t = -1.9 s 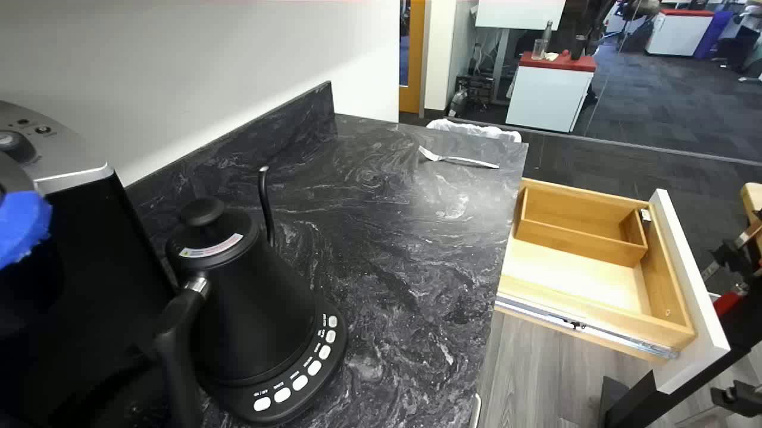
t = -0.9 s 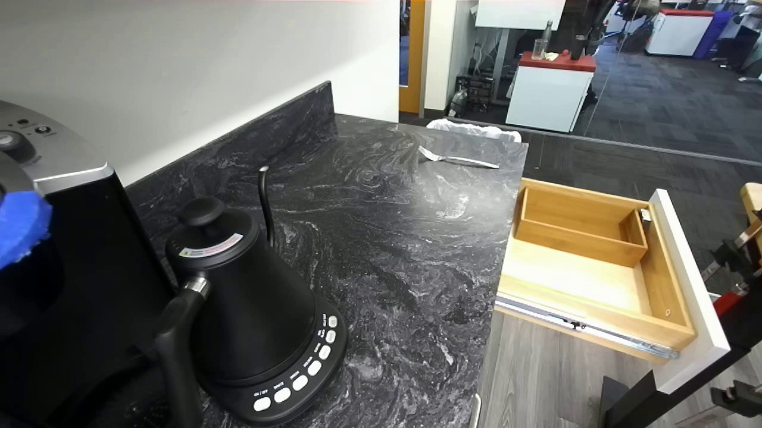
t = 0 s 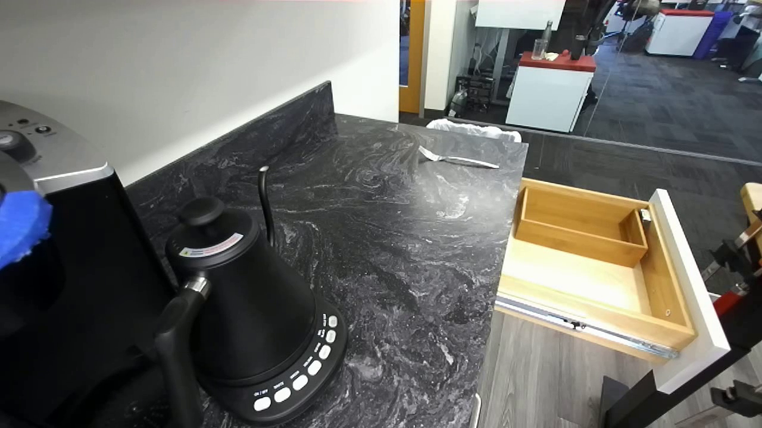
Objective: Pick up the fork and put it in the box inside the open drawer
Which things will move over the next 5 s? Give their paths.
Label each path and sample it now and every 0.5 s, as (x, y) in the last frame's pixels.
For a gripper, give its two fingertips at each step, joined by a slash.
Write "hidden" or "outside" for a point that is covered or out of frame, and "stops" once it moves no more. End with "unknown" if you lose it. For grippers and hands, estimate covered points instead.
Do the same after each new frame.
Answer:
gripper: outside (600, 11)/(603, 7) (557, 57)/(556, 57) (529, 73)/(526, 78) (491, 106)/(481, 116) (480, 107)/(466, 120) (484, 100)/(465, 112) (481, 98)/(462, 110) (469, 108)/(452, 121) (468, 127)/(454, 140) (481, 129)/(470, 145)

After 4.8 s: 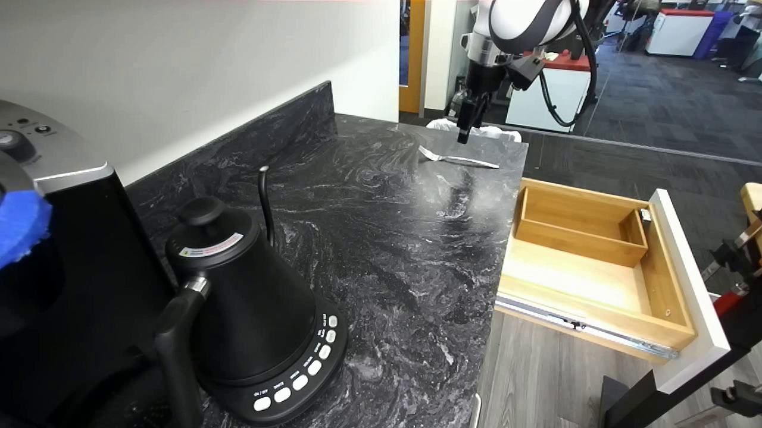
silver fork: (457, 159) (457, 159) (457, 159) (457, 159) (457, 159) (457, 158) (458, 155) (455, 133) (471, 109) (503, 108) (532, 122)
gripper: (476, 128)/(463, 143) (482, 130)/(472, 146) (468, 139)/(459, 156) (461, 145)/(452, 162) (459, 151)/(452, 164) (454, 155)/(451, 160) (453, 157)/(453, 158) (447, 134)/(446, 135) (463, 105)/(462, 106) (502, 106)/(501, 107) (524, 124)/(523, 125)

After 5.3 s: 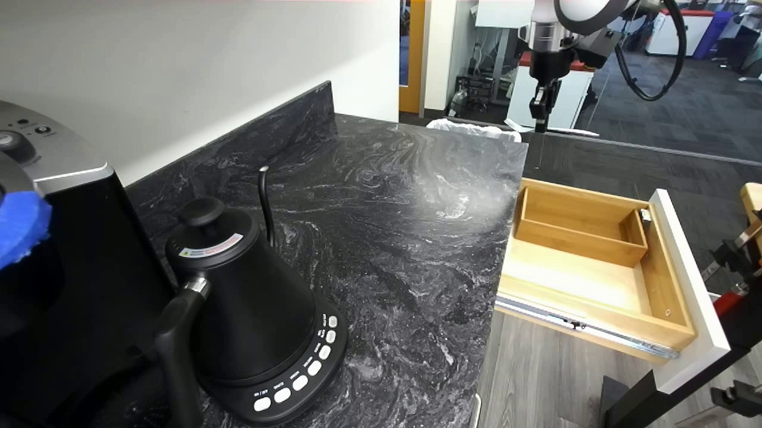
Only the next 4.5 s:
silver fork: (549, 128) (589, 127) (602, 140) (604, 162) (599, 178) (588, 182) (580, 197) (577, 220) stops
gripper: (542, 130)/(541, 131) (579, 130)/(579, 131) (594, 142)/(593, 143) (593, 170)/(594, 171) (595, 182)/(596, 183) (578, 185)/(578, 186) (573, 184)/(573, 185) (571, 177)/(571, 185) (568, 168)/(569, 183) (568, 168)/(569, 183)

